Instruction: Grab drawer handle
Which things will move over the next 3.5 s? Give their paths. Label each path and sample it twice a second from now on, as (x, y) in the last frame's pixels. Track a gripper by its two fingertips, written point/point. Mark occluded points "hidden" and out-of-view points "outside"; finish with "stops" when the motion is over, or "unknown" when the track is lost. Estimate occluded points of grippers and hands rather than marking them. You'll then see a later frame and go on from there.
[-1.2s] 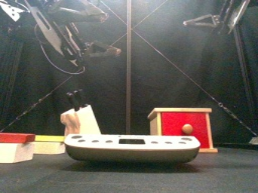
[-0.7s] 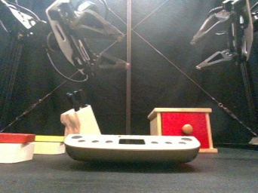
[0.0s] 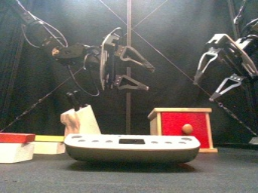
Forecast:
left gripper: (154, 70)/(148, 88) (159, 89)/(153, 99) (158, 100)/(152, 105) (156, 108)/(152, 111) stops
right gripper: (195, 83)/(211, 100) (197, 92)/(218, 104) (192, 101)/(214, 113) (186, 110)/(209, 121) (179, 118)/(204, 128) (177, 125)/(201, 134) (179, 127)/(197, 131) (181, 129)/(193, 129)

